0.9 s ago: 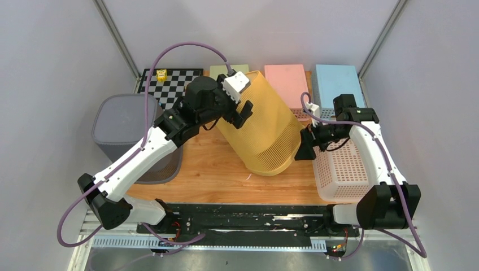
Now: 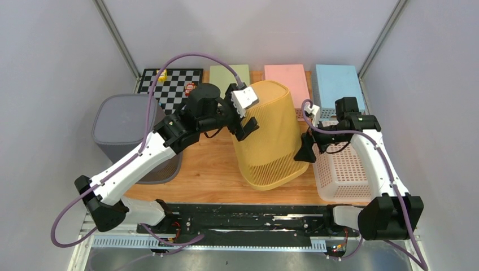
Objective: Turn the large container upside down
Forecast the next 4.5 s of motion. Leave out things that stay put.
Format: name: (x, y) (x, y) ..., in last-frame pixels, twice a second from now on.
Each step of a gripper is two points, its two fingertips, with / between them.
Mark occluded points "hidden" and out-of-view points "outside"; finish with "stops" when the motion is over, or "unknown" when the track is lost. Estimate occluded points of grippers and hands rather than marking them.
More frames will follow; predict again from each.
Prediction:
large yellow slatted bin: (269, 135) (264, 139) (256, 141) (253, 140) (252, 138) stops
robot's left gripper: (248, 106)/(259, 127) (243, 113)/(252, 137) (237, 119)/(243, 145) (229, 122)/(235, 148) (233, 124)/(239, 149) (238, 126)/(243, 152) (239, 127)/(244, 153) (228, 127)/(234, 155) (184, 124)/(199, 152) (168, 151)/(181, 181)
robot's right gripper: (294, 158)/(302, 144) (291, 170)/(295, 154) (287, 182)/(289, 164) (287, 188)/(285, 169) (284, 178)/(284, 159) (278, 162)/(281, 145) (275, 153)/(280, 136) (280, 147)/(289, 128) (300, 169)/(308, 140) (319, 220)/(323, 184)

